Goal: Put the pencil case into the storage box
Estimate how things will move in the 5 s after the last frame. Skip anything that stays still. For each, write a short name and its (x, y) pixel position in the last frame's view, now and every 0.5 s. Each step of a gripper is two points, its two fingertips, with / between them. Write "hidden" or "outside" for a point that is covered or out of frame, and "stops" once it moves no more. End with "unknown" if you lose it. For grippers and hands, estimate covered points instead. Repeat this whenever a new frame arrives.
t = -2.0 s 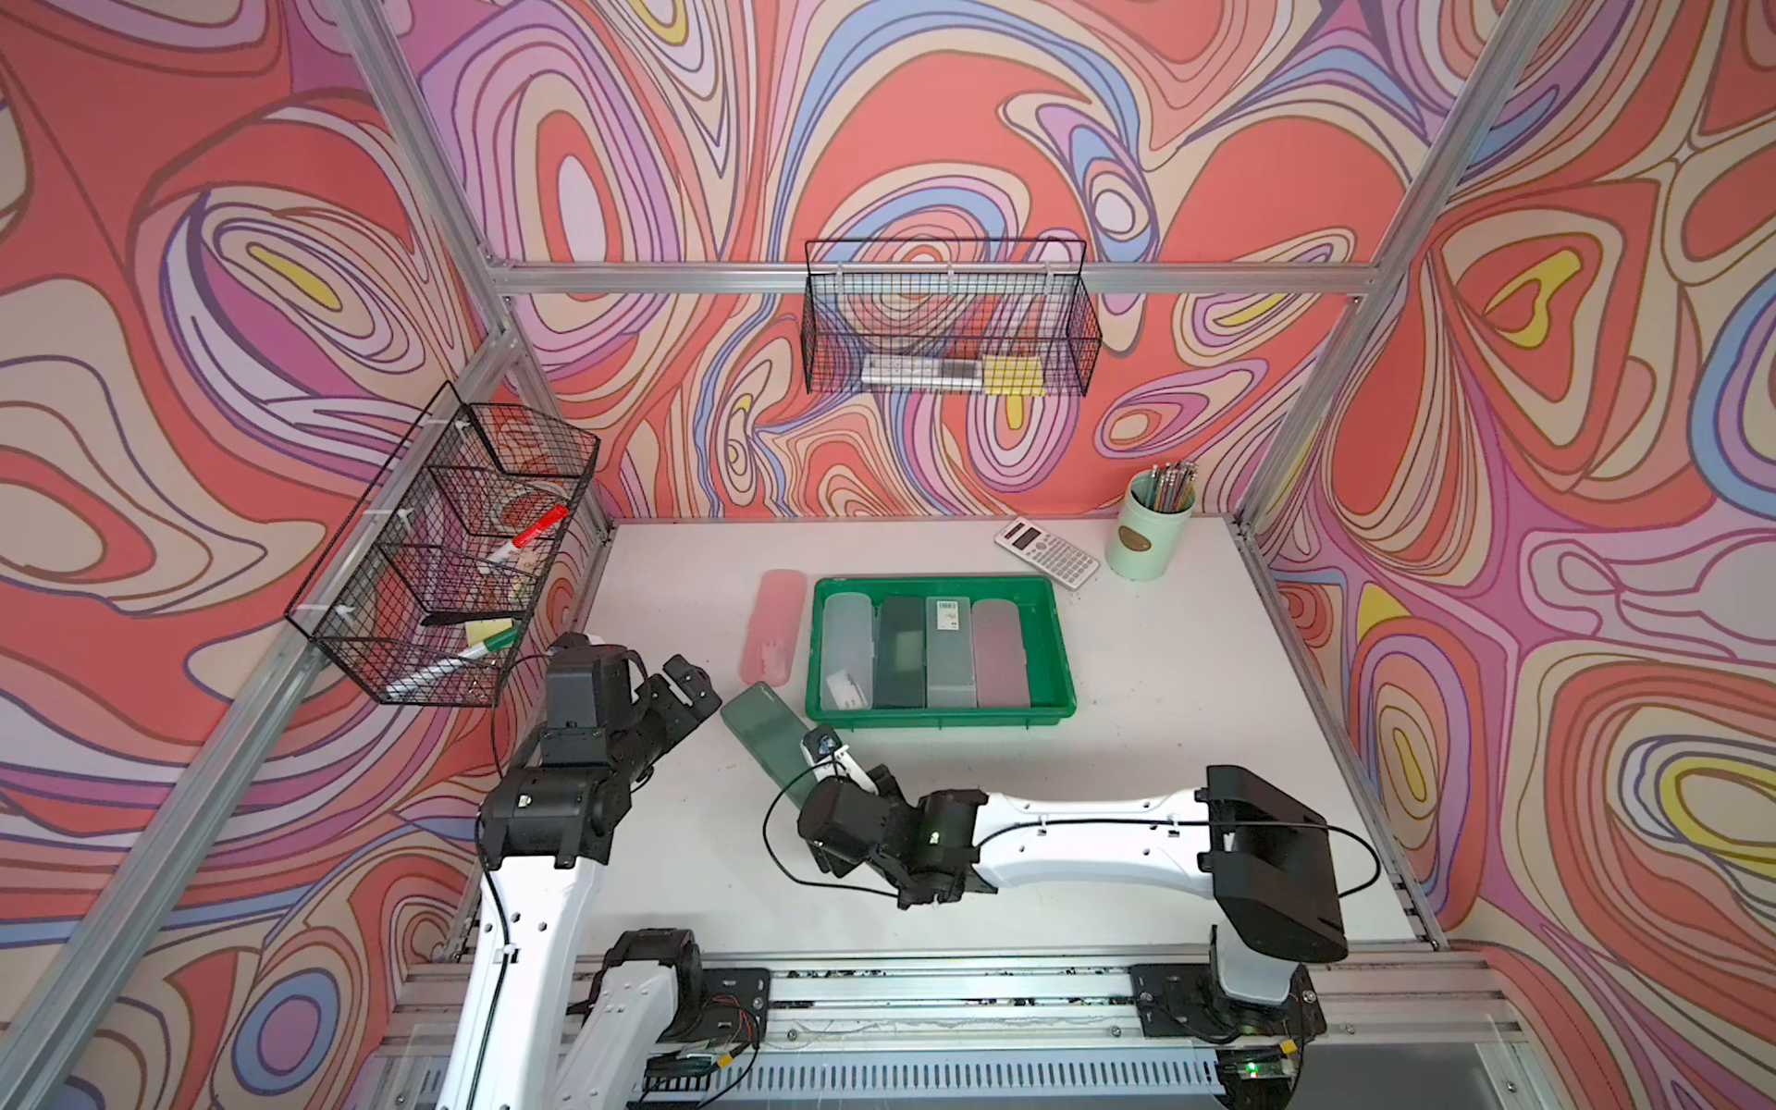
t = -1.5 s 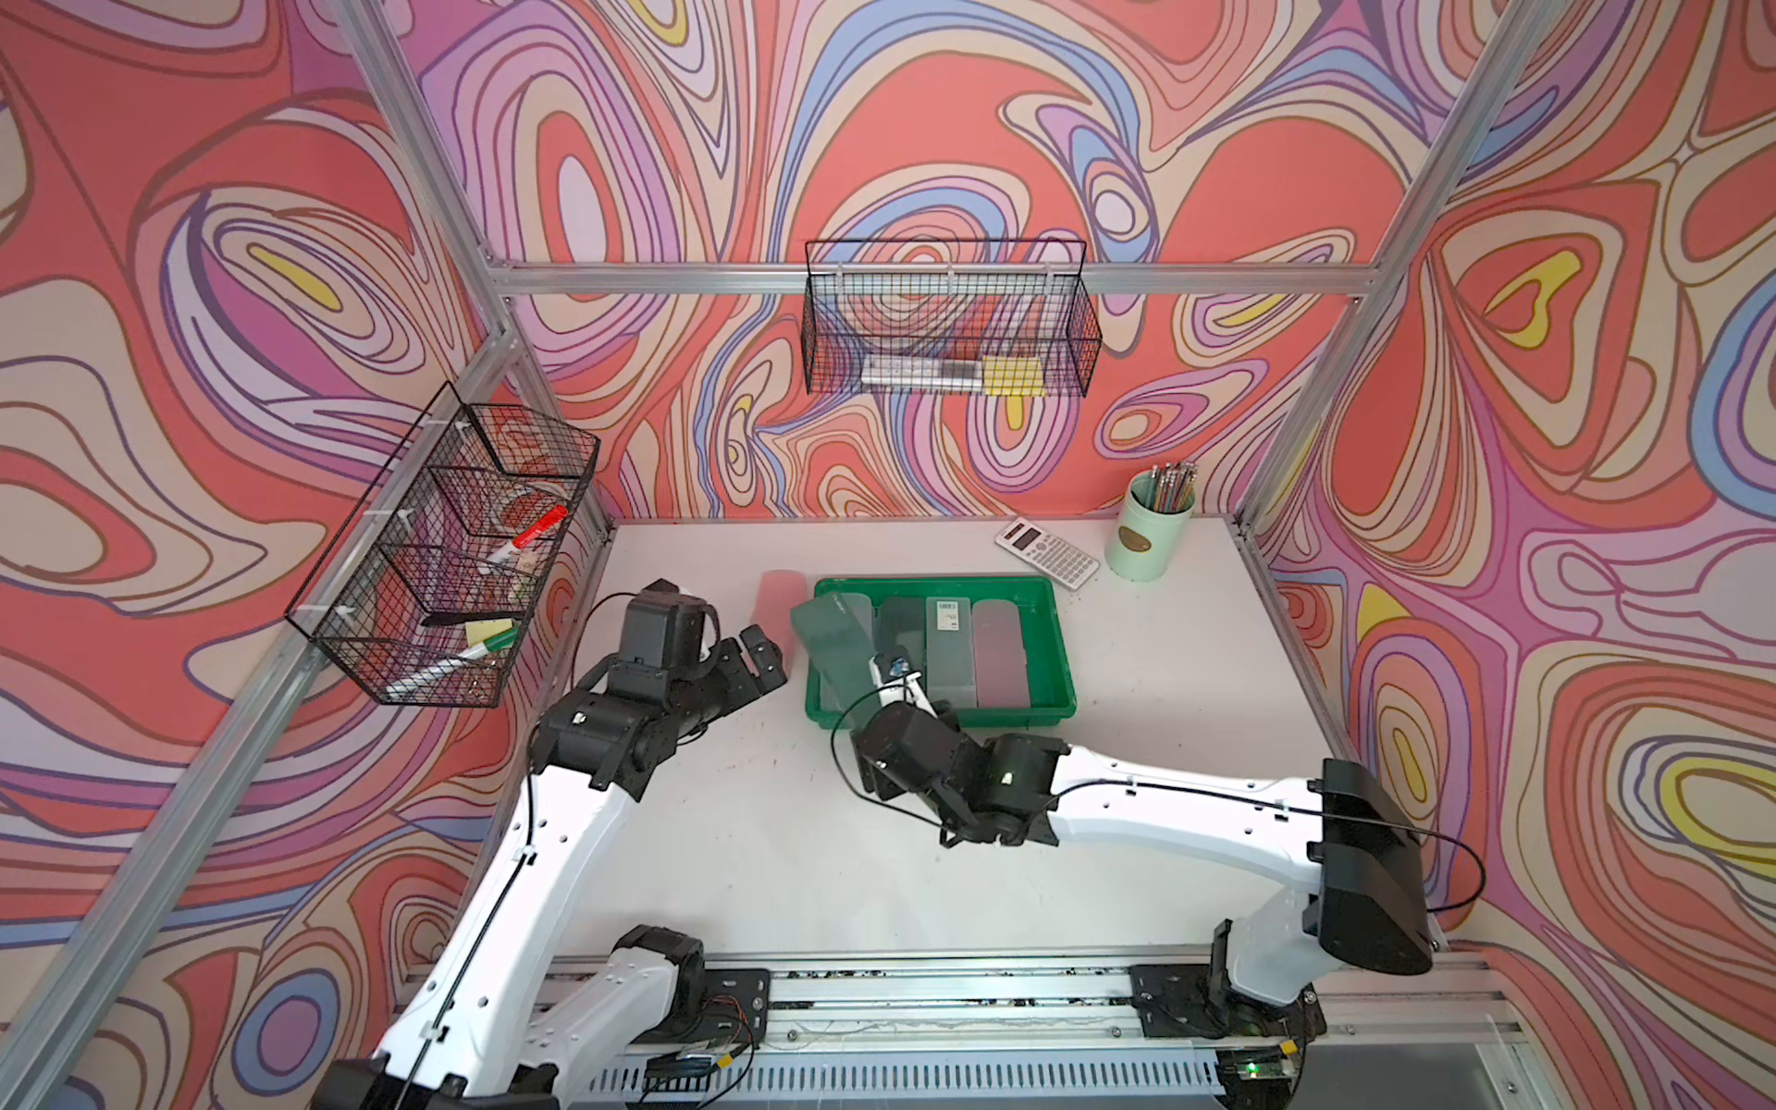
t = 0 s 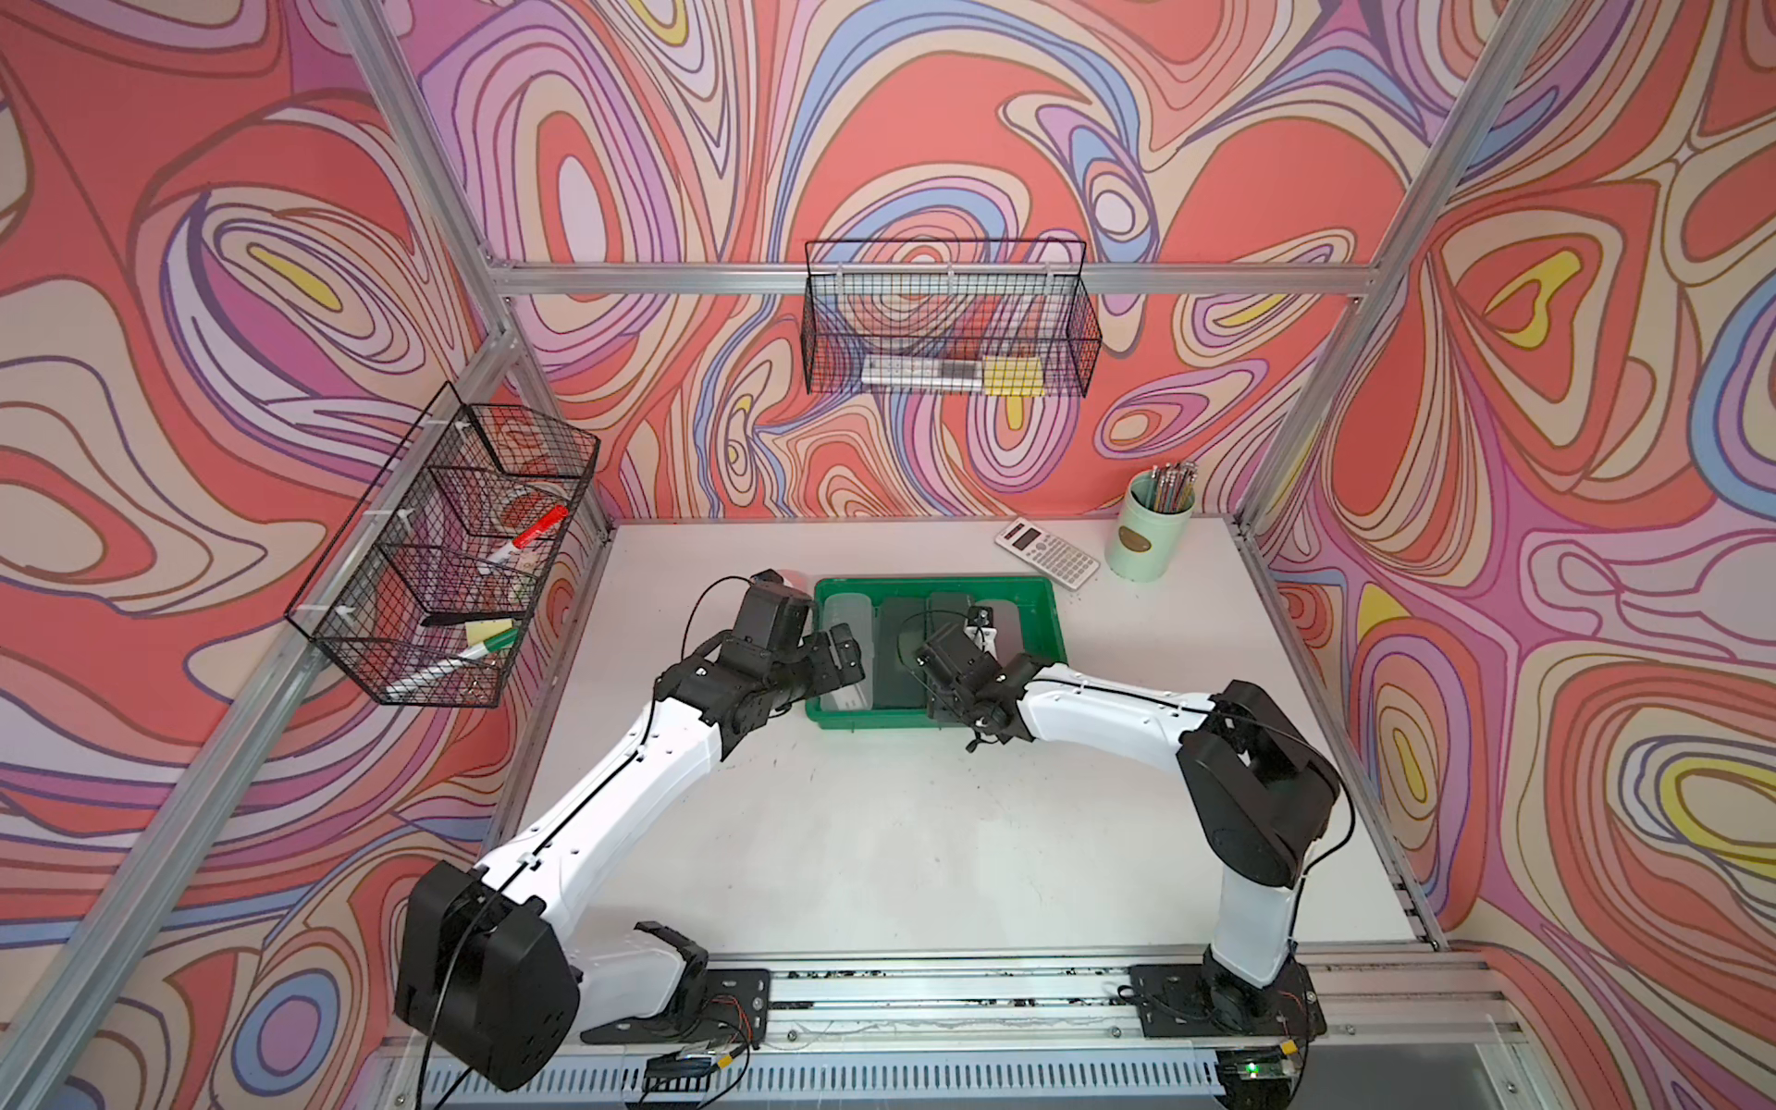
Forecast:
pink pencil case: (774, 627) (774, 627) (774, 627) (774, 627) (774, 627) (773, 628) (770, 634) (762, 673) (774, 735) stops
robot's left gripper: (798, 667)/(860, 643) (777, 672)/(836, 645) (754, 668)/(809, 636) (731, 629)/(784, 600) (732, 646)/(787, 626) (749, 655)/(804, 640) (745, 663)/(790, 653) (744, 711)/(792, 698) (743, 771)/(802, 745) (708, 692)/(768, 655) (659, 682)/(715, 636)
robot's right gripper: (942, 690)/(988, 693) (925, 686)/(981, 690) (917, 667)/(974, 669) (942, 665)/(1000, 667) (944, 674)/(1002, 674) (944, 677)/(1002, 676) (949, 682)/(1006, 681) (948, 687)/(1004, 686) (935, 718)/(990, 715) (838, 759)/(898, 752) (778, 773)/(841, 760)

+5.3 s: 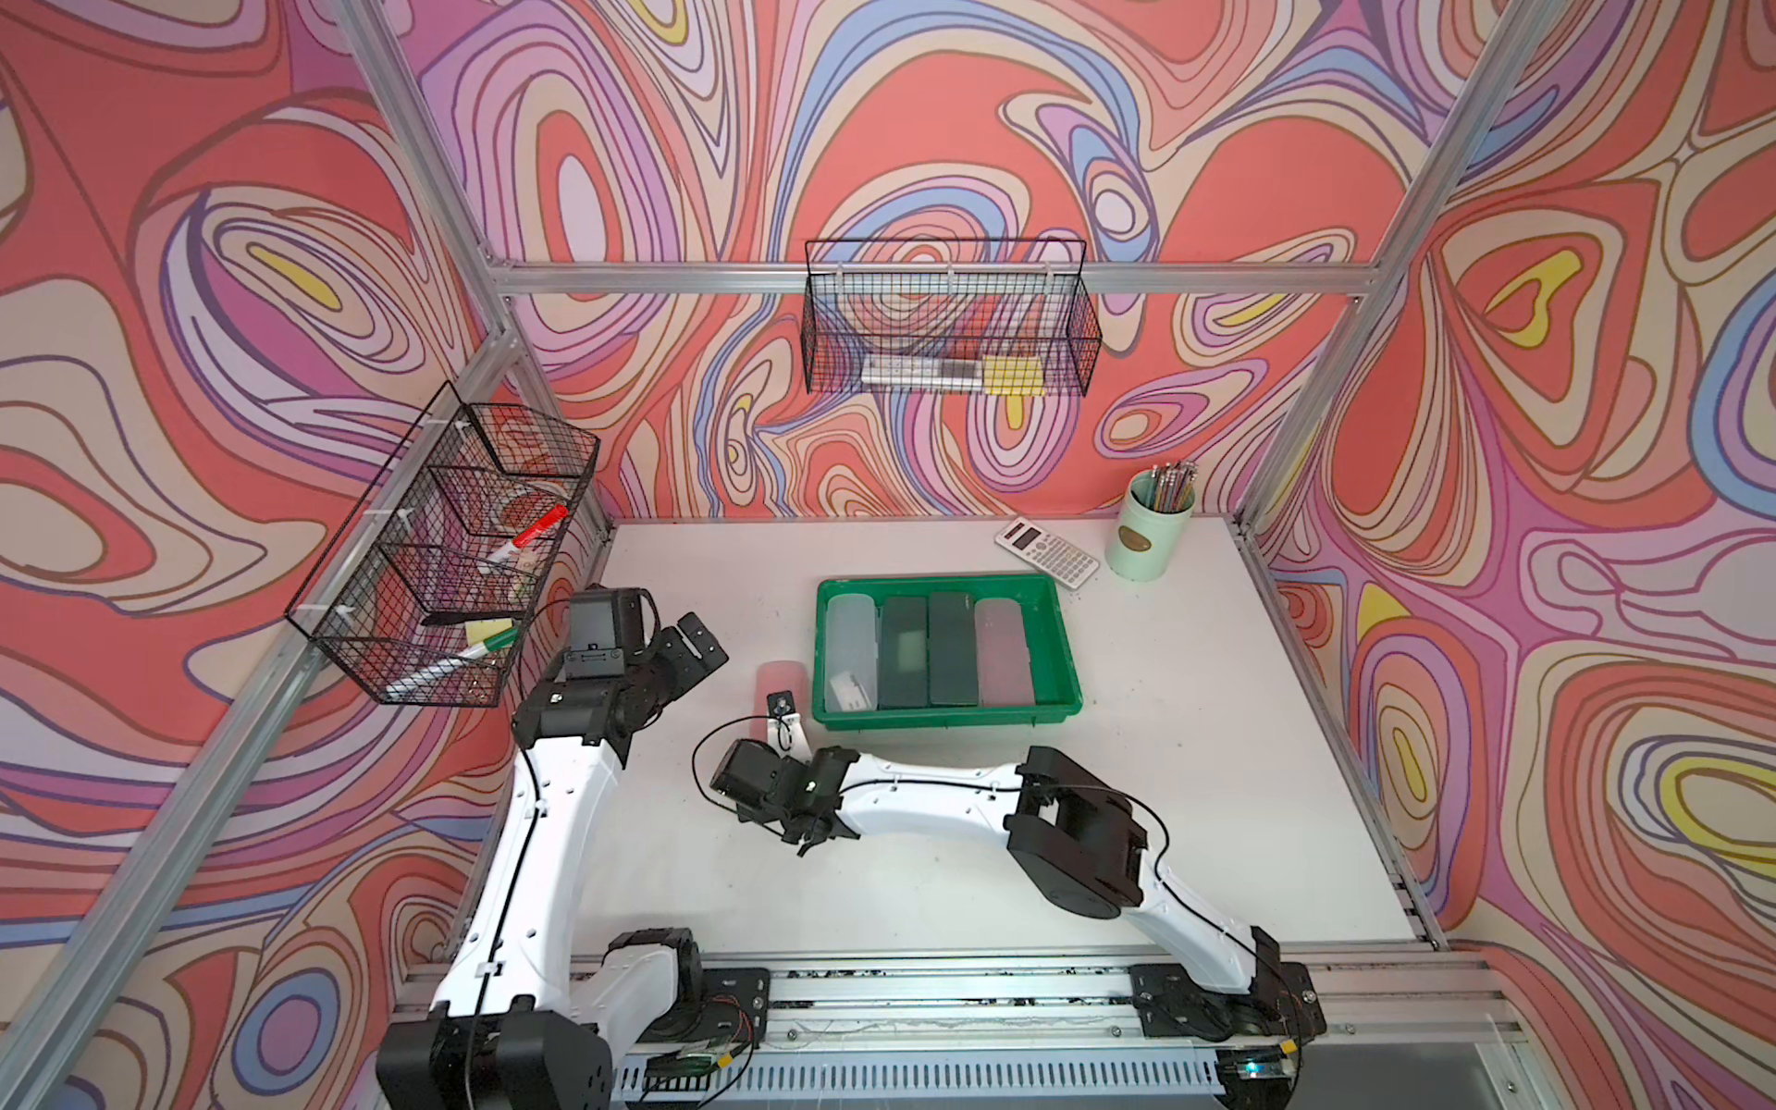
pink pencil case: (780, 730) (780, 730) (788, 730) (785, 730) (788, 730) (793, 737) (782, 712) (806, 697) (887, 663) (984, 633) (1002, 641)
robot's left gripper: (656, 681)/(713, 634) (659, 678)/(715, 632) (664, 677)/(719, 630) (666, 677)/(720, 631) (669, 677)/(723, 630) (664, 673)/(719, 627) (651, 654)/(708, 608) (653, 650)/(709, 604) (689, 643)/(741, 601) (804, 645)/(859, 620) (827, 654)/(883, 631)
robot's right gripper: (751, 781)/(817, 766) (751, 792)/(814, 776) (797, 811)/(860, 787) (772, 795)/(835, 771) (779, 781)/(834, 764) (789, 788)/(837, 768) (777, 773)/(828, 749) (795, 751)/(846, 730) (857, 687)/(910, 676) (982, 675)/(1032, 675) (988, 679)/(1035, 679)

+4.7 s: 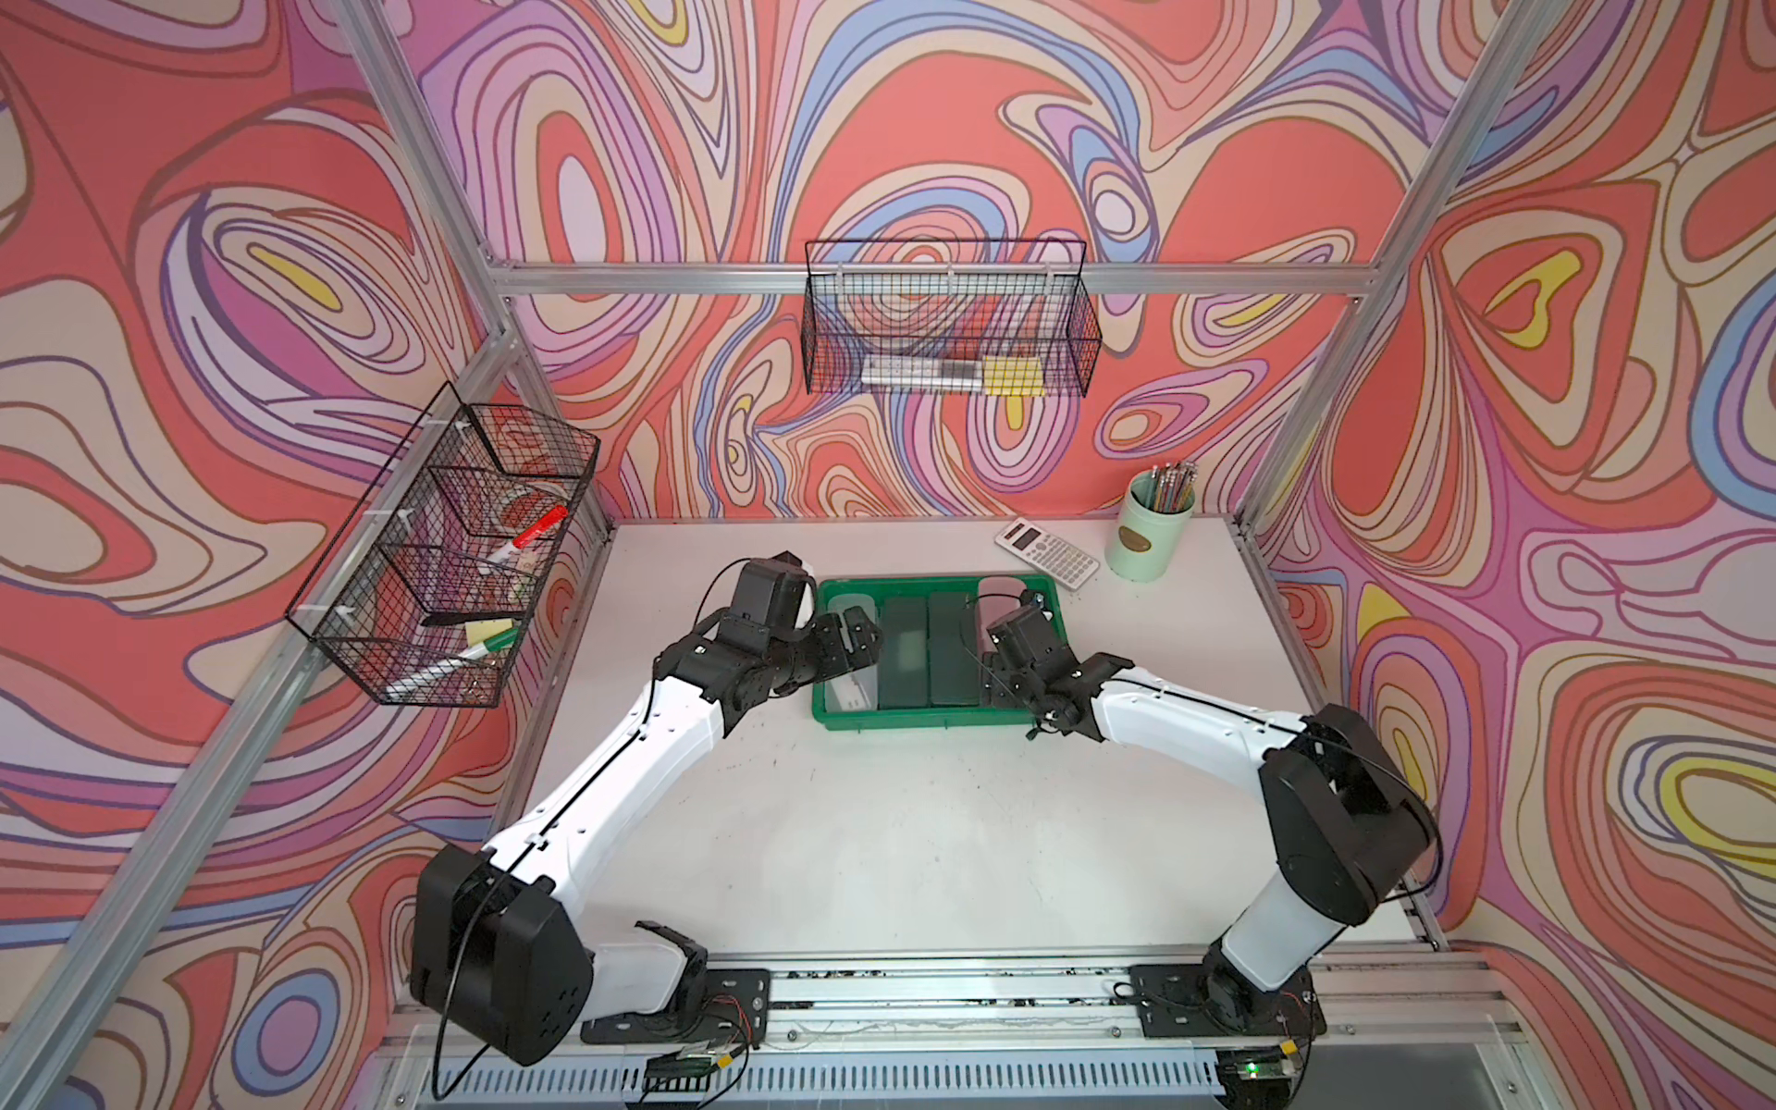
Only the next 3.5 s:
robot's left gripper: (826, 652)/(881, 630) (826, 653)/(882, 631) (774, 659)/(840, 642) (697, 686)/(770, 680) (673, 692)/(742, 685) (675, 669)/(743, 664) stops
robot's right gripper: (989, 672)/(1038, 673) (985, 678)/(1034, 678) (991, 653)/(1055, 657) (1120, 644)/(1194, 656) (1148, 653)/(1217, 666) (1138, 635)/(1206, 647) stops

